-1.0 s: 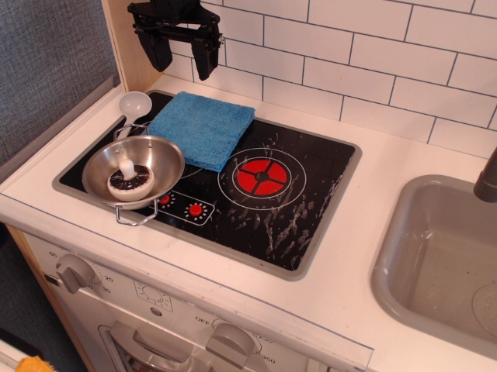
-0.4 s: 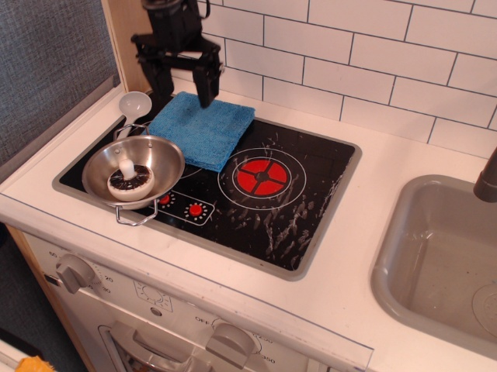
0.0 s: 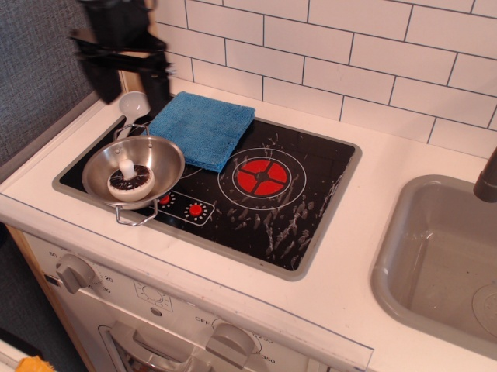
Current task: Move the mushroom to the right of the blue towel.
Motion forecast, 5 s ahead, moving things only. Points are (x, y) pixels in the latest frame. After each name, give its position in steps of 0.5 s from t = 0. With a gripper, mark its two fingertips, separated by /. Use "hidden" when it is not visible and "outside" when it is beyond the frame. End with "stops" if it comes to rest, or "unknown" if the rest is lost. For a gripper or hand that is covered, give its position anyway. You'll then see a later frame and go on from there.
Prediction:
white toy mushroom: (130, 181) (130, 181) (130, 181) (131, 179) (132, 179) (133, 178) (136, 164) (185, 150) (266, 137) (262, 141) (262, 140)
black robot gripper: (109, 102)/(158, 112) (82, 141)/(132, 156) (92, 168)/(136, 186) (107, 171)/(126, 177) (110, 171)/(129, 178) (108, 171)/(137, 184) (119, 161)/(136, 169) (172, 149)/(183, 153) (252, 137)/(263, 142) (235, 128)/(260, 137) (209, 107)/(257, 122)

